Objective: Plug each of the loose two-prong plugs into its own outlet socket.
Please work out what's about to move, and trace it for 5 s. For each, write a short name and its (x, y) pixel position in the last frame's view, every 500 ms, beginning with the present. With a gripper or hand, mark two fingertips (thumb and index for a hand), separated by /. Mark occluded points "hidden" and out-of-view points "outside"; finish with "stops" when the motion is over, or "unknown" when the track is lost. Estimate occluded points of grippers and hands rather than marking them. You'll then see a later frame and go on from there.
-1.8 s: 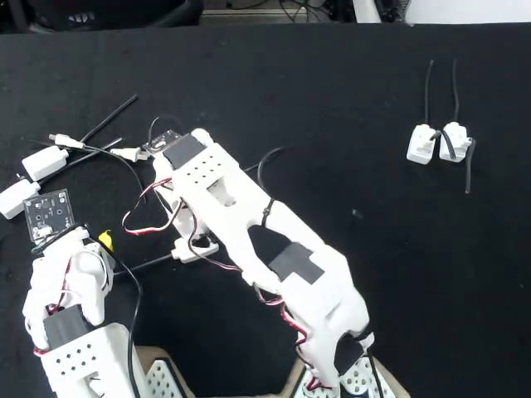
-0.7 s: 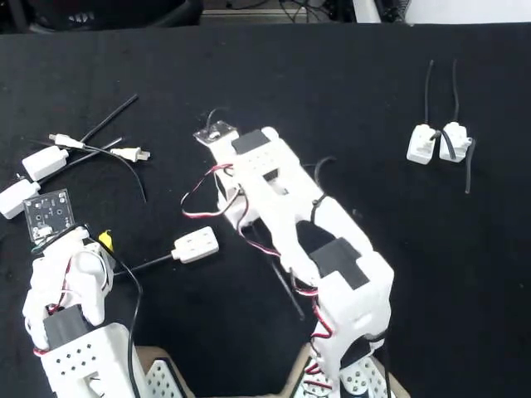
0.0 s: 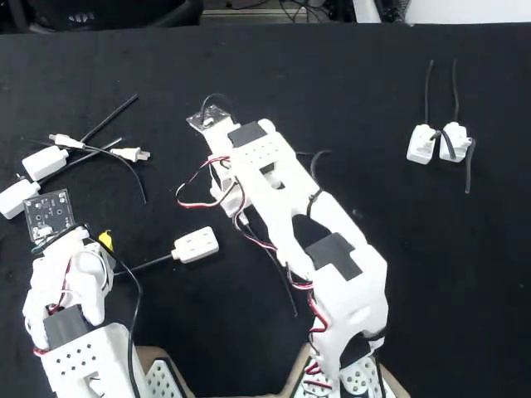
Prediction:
left gripper: (73, 241)/(107, 232) (73, 241)/(107, 232) (73, 241)/(107, 232) (73, 241)/(107, 232) (73, 241)/(107, 232) (73, 241)/(107, 232) (87, 215)/(123, 210) (110, 195)/(149, 191) (128, 190)/(169, 186) (124, 192)/(166, 189) (120, 190)/(161, 187)
right gripper: (232, 216)/(245, 208) (229, 221)/(241, 212) (230, 217)/(242, 209) (232, 216)/(245, 208) (233, 217)/(246, 209) (231, 221)/(243, 212) (211, 228)/(222, 218) (192, 233)/(201, 221) (184, 234)/(192, 222) (188, 237)/(197, 225) (188, 237)/(197, 225)

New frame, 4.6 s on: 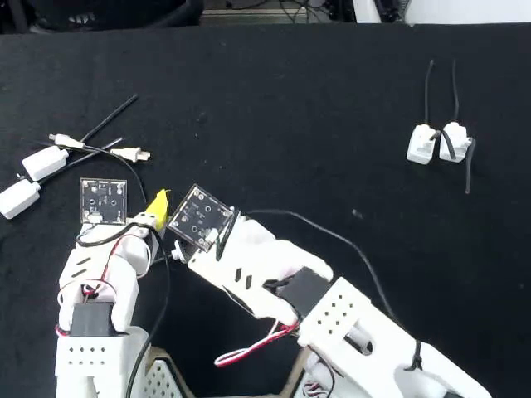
white two-prong plug with black cord: hidden hidden hidden hidden hidden (202, 230) (205, 236) (214, 227) (213, 232) stops
left gripper: (124, 192)/(165, 190) (119, 190)/(160, 186) (129, 191)/(170, 190) (139, 194)/(179, 195) (122, 197)/(163, 196) (93, 215)/(133, 211) (87, 236)/(125, 231) stops
right gripper: (189, 237)/(198, 226) (187, 236)/(196, 225) (187, 235)/(196, 224) (191, 234)/(200, 222) (194, 231)/(204, 220) (196, 234)/(207, 224) (198, 239)/(210, 230) (207, 231)/(219, 222) (206, 233)/(218, 225) stops

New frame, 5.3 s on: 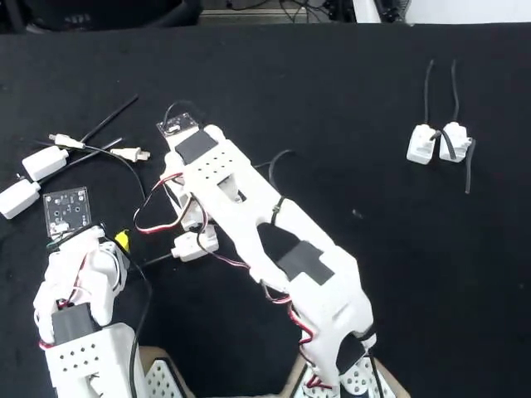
white outlet socket with black cord: (195, 244) (196, 244) (196, 245) (197, 246) (197, 247) (196, 249) (194, 251) (191, 250) (188, 247) (185, 243) (213, 222)
white two-prong plug with black cord: (208, 230) (208, 230) (208, 230) (208, 230) (209, 231) (208, 234) (204, 239) (200, 244) (201, 246) (201, 249) (232, 230)
left gripper: (87, 236)/(125, 231) (85, 237)/(123, 231) (83, 238)/(120, 231) (82, 238)/(119, 231) (82, 238)/(119, 231) (82, 238)/(119, 231) (79, 239)/(116, 232) (71, 242)/(107, 233) (59, 244)/(94, 232) (48, 246)/(81, 232) (43, 246)/(76, 231)
right gripper: (201, 231)/(213, 223) (200, 232)/(213, 223) (200, 232)/(213, 224) (200, 233)/(213, 224) (201, 234)/(213, 226) (199, 237)/(212, 229) (196, 242)/(209, 233) (194, 249)/(206, 238) (195, 251)/(205, 240) (196, 254)/(204, 241) (227, 234)/(235, 222)

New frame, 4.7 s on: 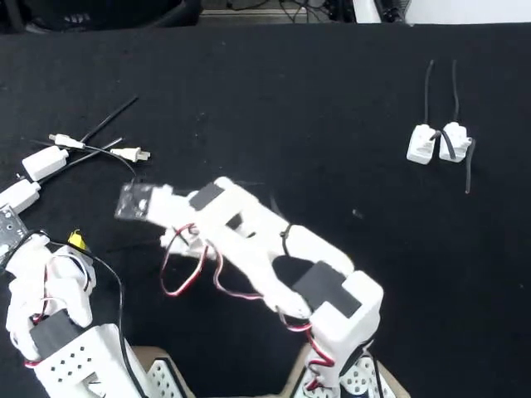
white outlet socket with black cord: (183, 242) (232, 209) (282, 176) (311, 157) (311, 157) (311, 157) (319, 150) (329, 141) (339, 133) (342, 136) (342, 137)
white two-prong plug with black cord: (202, 250) (253, 217) (304, 184) (334, 164) (332, 163) (332, 163) (340, 157) (349, 150) (359, 142) (359, 148) (358, 150)
right gripper: (197, 255)/(204, 242) (247, 221)/(256, 209) (297, 187)/(307, 176) (327, 167)/(338, 157) (327, 168)/(337, 158) (327, 168)/(338, 157) (335, 163)/(345, 151) (344, 155)/(355, 145) (354, 148)/(365, 138) (355, 152)/(368, 144) (354, 153)/(368, 146)

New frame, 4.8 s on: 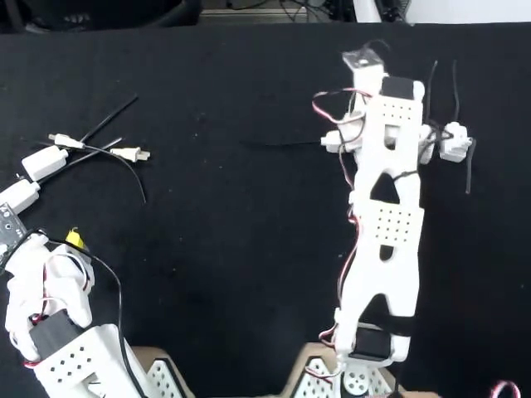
white outlet socket with black cord: (343, 140) (342, 132) (341, 124) (340, 127) (341, 145) stops
white two-prong plug with black cord: (358, 153) (358, 145) (358, 138) (358, 140) (358, 155) hidden hidden (358, 155) (358, 155) hidden hidden
right gripper: (354, 156)/(368, 149) (354, 150)/(368, 142) (354, 143)/(368, 135) (353, 145)/(367, 135) (353, 160)/(366, 145) (349, 158)/(361, 139) (345, 157)/(356, 133) (353, 147)/(364, 123) (357, 161)/(363, 132) (350, 162)/(354, 132) (343, 161)/(345, 132)

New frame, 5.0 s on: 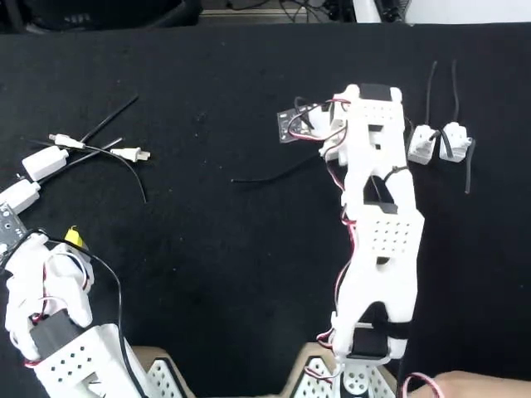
white outlet socket with black cord: (341, 145) (344, 132) (360, 124) (371, 129) (365, 126) (364, 131) (376, 125) (382, 124) (386, 125) hidden hidden
white two-prong plug with black cord: hidden hidden (357, 151) (363, 155) (362, 154) (365, 155) (379, 147) (384, 144) (385, 144) hidden hidden
right gripper: (343, 161)/(345, 132) (344, 146)/(356, 126) (355, 136)/(376, 125) (365, 139)/(388, 135) (359, 137)/(382, 130) (359, 142)/(381, 134) (370, 137)/(393, 127) (376, 132)/(398, 121) (388, 123)/(410, 112) (369, 146)/(392, 135) (344, 174)/(367, 162)
human hand: (407, 396)/(419, 388) outside outside outside (419, 393)/(472, 389) (456, 396)/(476, 392) (446, 396)/(492, 383) outside outside outside outside

